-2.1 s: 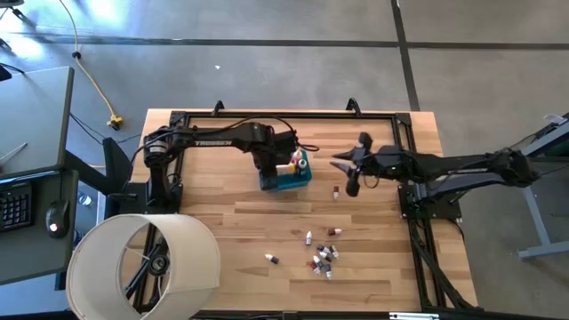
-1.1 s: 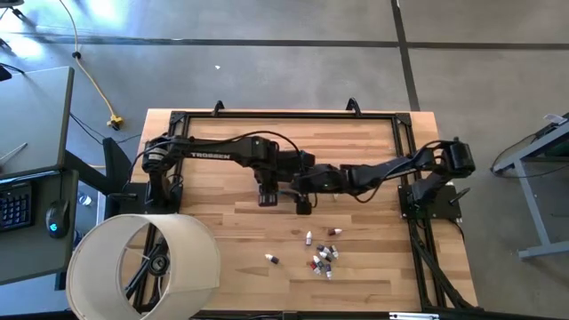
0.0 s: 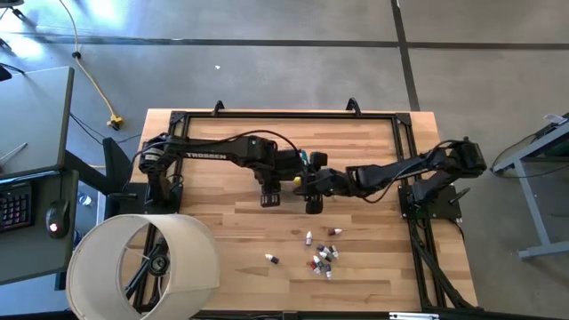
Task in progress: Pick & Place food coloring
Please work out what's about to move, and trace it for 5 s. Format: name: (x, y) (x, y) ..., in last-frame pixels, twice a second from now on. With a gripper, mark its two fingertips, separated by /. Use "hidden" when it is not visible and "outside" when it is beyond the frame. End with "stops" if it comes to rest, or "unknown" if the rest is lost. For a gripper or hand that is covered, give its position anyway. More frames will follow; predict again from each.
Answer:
large yellow food coloring bottle: (290, 180) (289, 183) (289, 185) (290, 186) (300, 180) (334, 157) (346, 159) (334, 164) (325, 169) (321, 174) (320, 177)
robot's left gripper: (275, 183)/(275, 188) (278, 183)/(278, 188) (278, 184)/(278, 189) (278, 183)/(278, 190) (272, 177)/(272, 184) (273, 142)/(274, 151) (295, 151)/(296, 160) (310, 169)/(310, 178) (316, 173)/(315, 181) (310, 172)/(308, 185) (312, 170)/(309, 188)
robot's right gripper: (294, 187)/(296, 175) (292, 190)/(294, 176) (290, 194)/(291, 182) (291, 193)/(291, 185) (304, 189)/(305, 181) (340, 159)/(343, 150) (351, 170)/(352, 160) (330, 173)/(331, 164) (326, 176)/(327, 166) (321, 182)/(321, 174) (320, 183)/(321, 175)

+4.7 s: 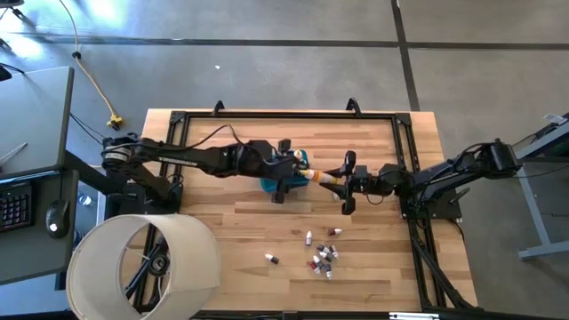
large yellow food coloring bottle: (320, 177) (320, 177) (321, 178) (321, 177) (300, 166) hidden hidden hidden hidden hidden hidden
robot's left gripper: (310, 167)/(308, 184) (312, 171)/(309, 187) (313, 173)/(311, 183) (312, 173)/(312, 179) (297, 164)/(298, 169) (297, 170)/(297, 176) (299, 170)/(299, 175) (303, 174)/(303, 180) (307, 170)/(307, 177) (307, 169)/(307, 176) (310, 163)/(311, 171)
robot's right gripper: (320, 183)/(321, 174) (320, 184)/(321, 175) (321, 184)/(321, 176) (322, 181)/(322, 170) (328, 165)/(332, 151) (327, 168)/(330, 154) stops

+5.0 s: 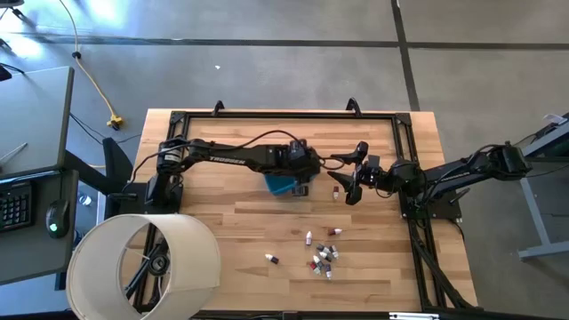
robot's left gripper: (310, 163)/(311, 171) (314, 164)/(316, 171) (311, 166)/(312, 174) (304, 162)/(305, 173) (282, 162)/(283, 175) (253, 159)/(256, 172) (250, 167)/(253, 179) stops
robot's right gripper: (328, 171)/(331, 156) (328, 171)/(331, 157) (328, 172)/(330, 158) (328, 173)/(330, 158) (322, 175)/(326, 161) (324, 184)/(332, 178) (330, 191)/(339, 186) (332, 188)/(342, 184) (334, 191)/(341, 188) (336, 196)/(338, 187) (343, 200)/(345, 191)

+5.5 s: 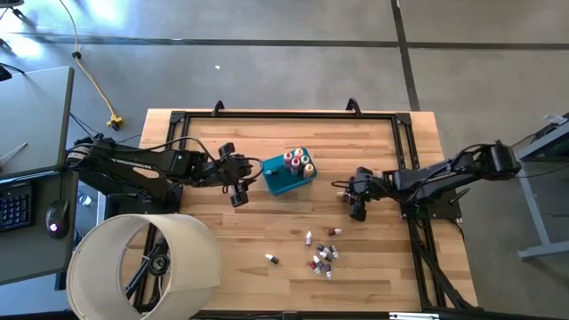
small red food coloring bottle: (342, 195) hidden hidden hidden hidden hidden hidden (287, 189) (285, 180) stops
robot's right gripper: (342, 201)/(344, 194) (324, 193)/(324, 192) (302, 197)/(302, 194) (314, 197)/(318, 186) (313, 196)/(316, 187) (312, 190)/(316, 184) (312, 192)/(313, 190) (286, 192)/(287, 189) (287, 171)/(290, 164) (303, 237)/(297, 229) (311, 243)/(306, 236)

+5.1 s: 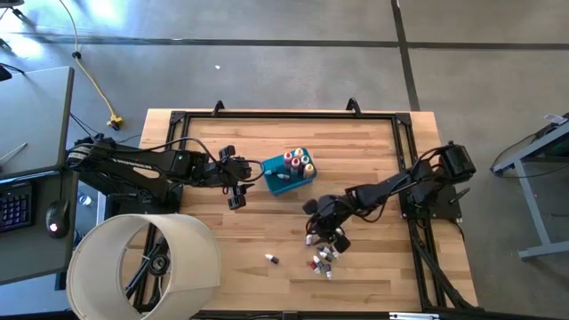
small purple food coloring bottle: (309, 238) (309, 238) hidden hidden (284, 181) (282, 178) (279, 172) stops
robot's left gripper: (252, 172)/(254, 184) (253, 171)/(256, 183) (253, 171)/(256, 183) (253, 171)/(256, 183) (253, 171)/(256, 183) (254, 175)/(258, 186) (273, 196)/(275, 208) (281, 240)/(275, 251) (279, 253)/(273, 264) (279, 257)/(273, 267) (278, 258)/(276, 262)
robot's right gripper: (312, 244)/(306, 237) (310, 246)/(304, 239) (309, 242)/(304, 236) (293, 229)/(291, 226) (279, 173)/(280, 168) (275, 183)/(276, 172) (287, 188)/(289, 177) (293, 200)/(295, 188) (297, 193)/(300, 181) stops

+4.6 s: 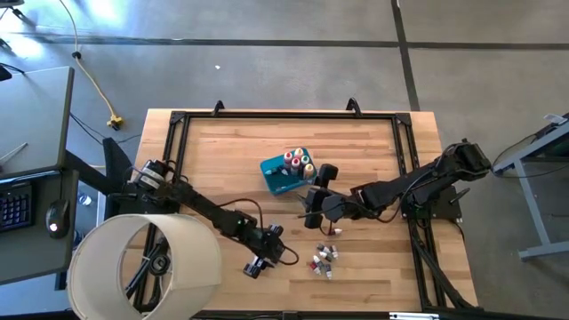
robot's left gripper: (279, 256)/(274, 266) (278, 257)/(277, 260) (281, 218)/(281, 221) (281, 175)/(282, 178) (281, 172)/(281, 178) (279, 171)/(279, 180) (275, 163)/(275, 173) (272, 163)/(273, 173) (262, 156)/(264, 165) (249, 141)/(252, 151) (240, 142)/(242, 153)
robot's right gripper: (297, 194)/(300, 182) (297, 194)/(300, 183) (306, 197)/(310, 186) (316, 206)/(319, 196) (314, 210)/(317, 199) (317, 229)/(316, 217) (335, 236)/(334, 225) (335, 236)/(334, 227) (329, 230)/(329, 227) (280, 179)/(281, 176) (276, 176)/(277, 173)

